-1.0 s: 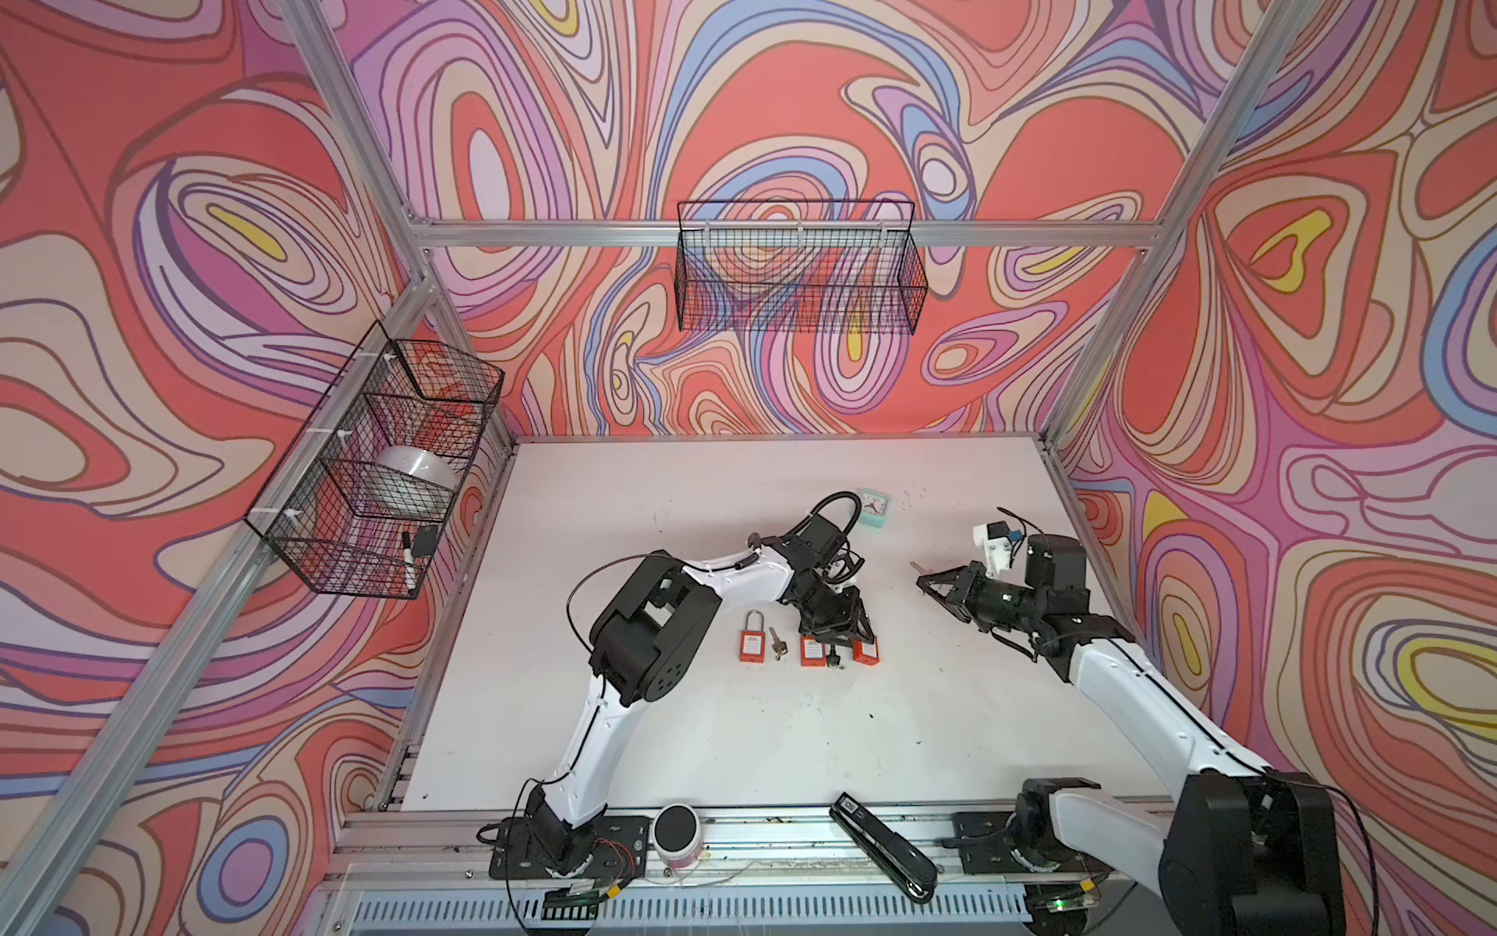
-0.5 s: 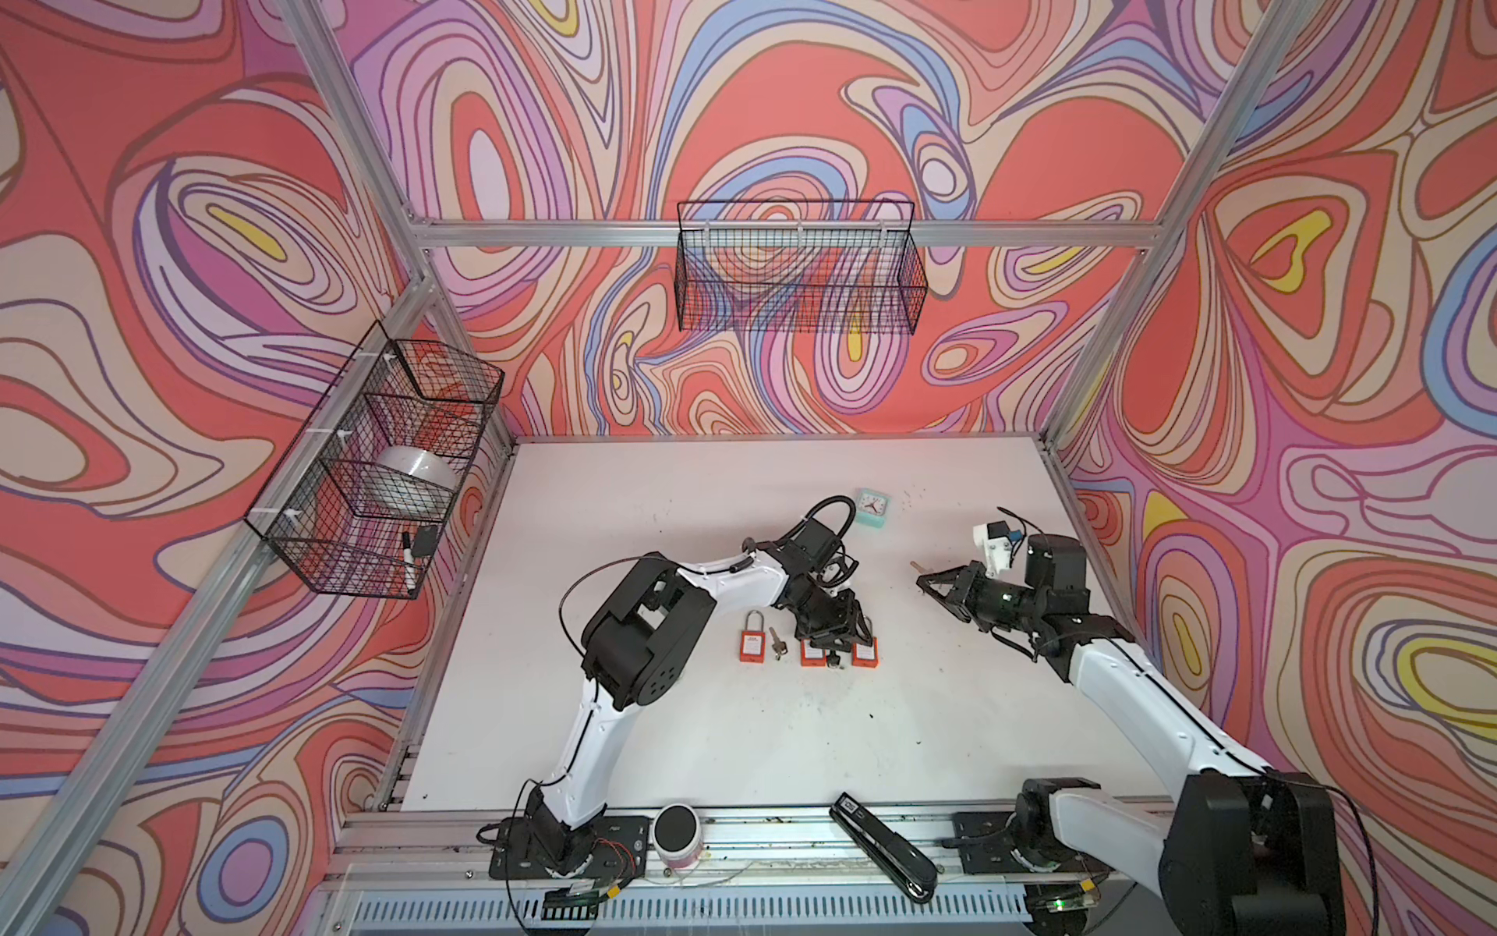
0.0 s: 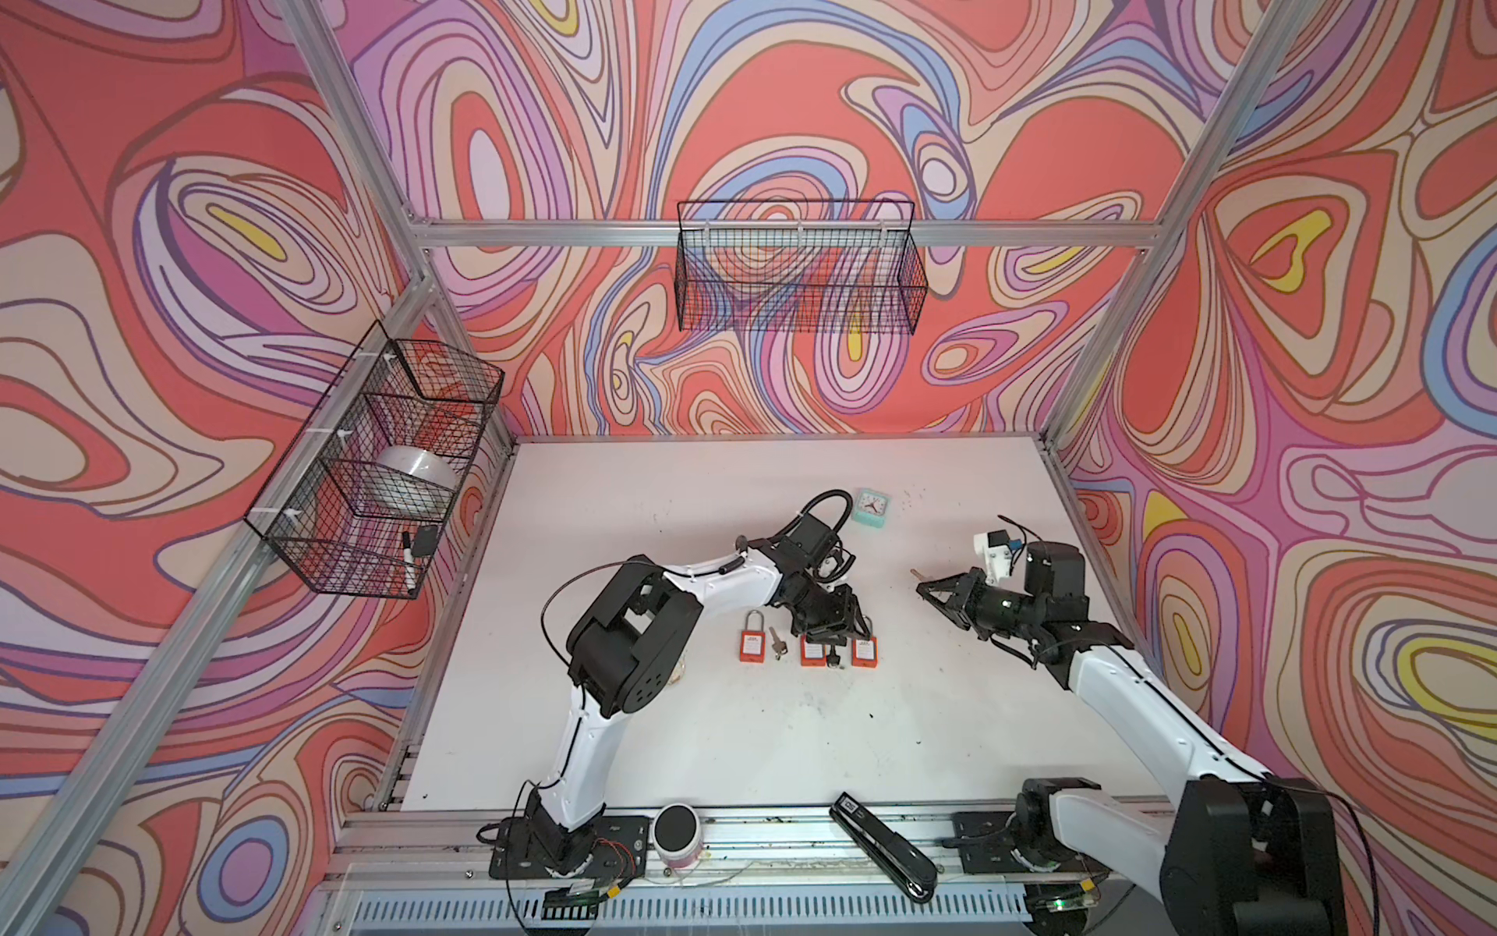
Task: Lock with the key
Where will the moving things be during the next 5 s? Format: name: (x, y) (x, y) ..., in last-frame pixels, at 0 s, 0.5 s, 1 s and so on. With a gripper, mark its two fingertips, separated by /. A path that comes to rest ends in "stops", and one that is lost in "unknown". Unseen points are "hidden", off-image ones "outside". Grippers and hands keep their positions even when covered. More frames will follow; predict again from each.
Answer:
small metal key: (919, 578) (917, 618) (897, 642) (891, 646) stops
robot's left gripper: (848, 643)/(869, 638) (845, 617)/(865, 611) (836, 607)/(856, 600) (833, 607)/(853, 599) (829, 611)/(850, 603) (828, 610)/(849, 602) (827, 608)/(848, 599) (824, 609)/(845, 601) (815, 604)/(836, 595) stops
robot's right gripper: (920, 588)/(920, 588) (918, 625)/(918, 625) (893, 650)/(893, 650) (890, 650)/(890, 650) (889, 645)/(889, 645) (891, 650)/(891, 650) (890, 646)/(897, 657) (891, 630)/(900, 642) (881, 619)/(890, 630) (881, 633)/(890, 644) (885, 635)/(895, 647)

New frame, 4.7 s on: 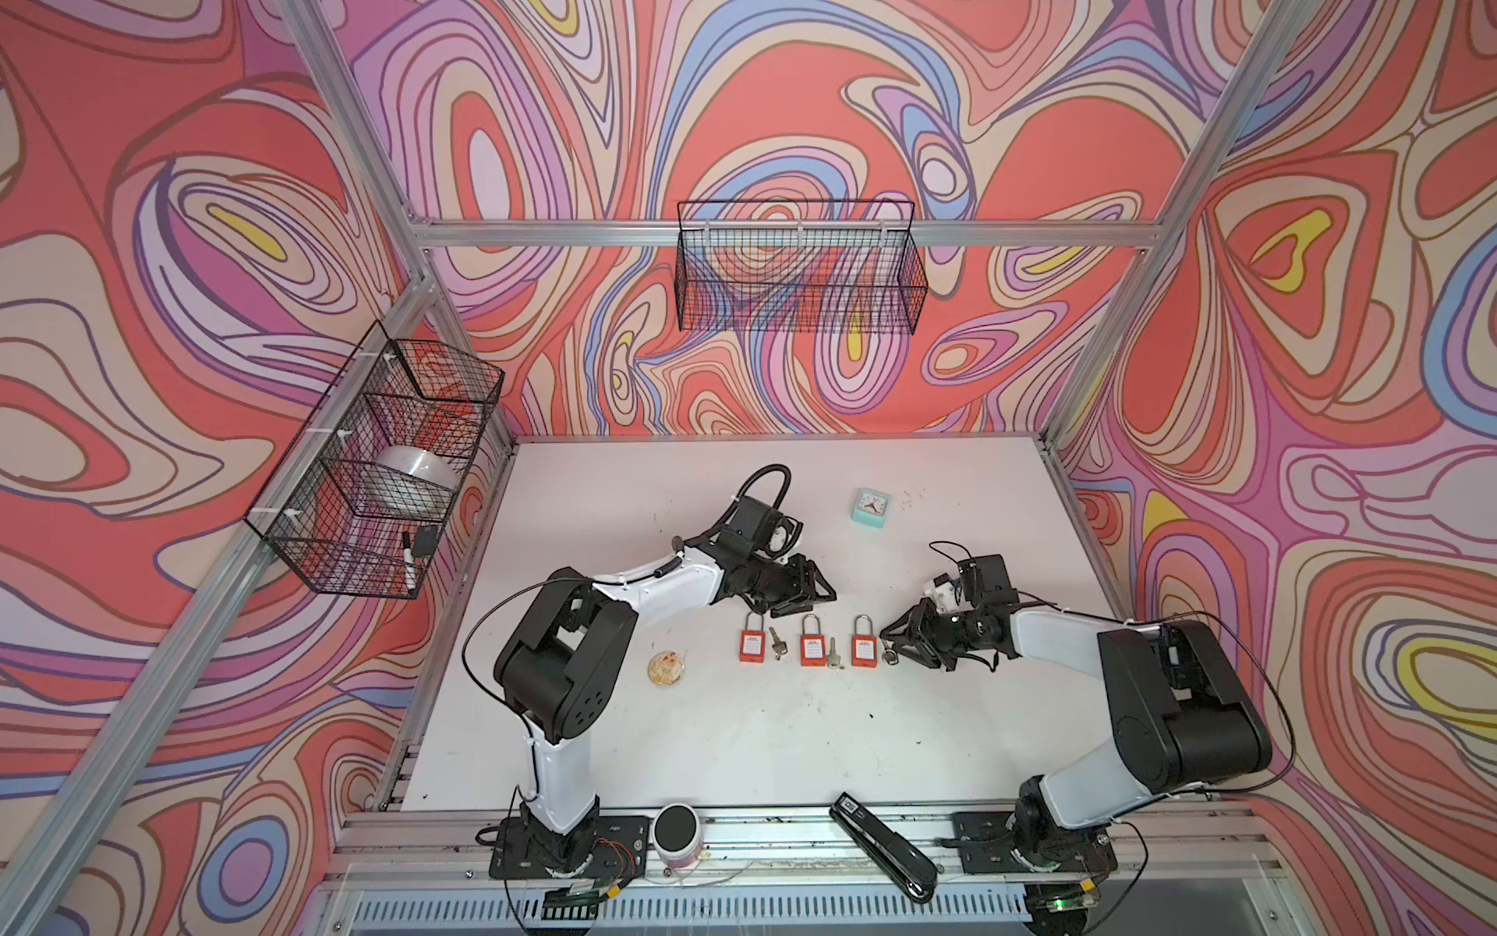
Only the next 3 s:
robot's left gripper: (814, 606)/(835, 597) (797, 590)/(832, 578) (697, 537)/(747, 532) (606, 552)/(666, 564) (574, 554)/(634, 556) (568, 559)/(627, 559) (564, 571)/(622, 567)
robot's right gripper: (881, 636)/(891, 647) (889, 597)/(904, 611) (911, 548)/(953, 571) (945, 543)/(1001, 550) stops

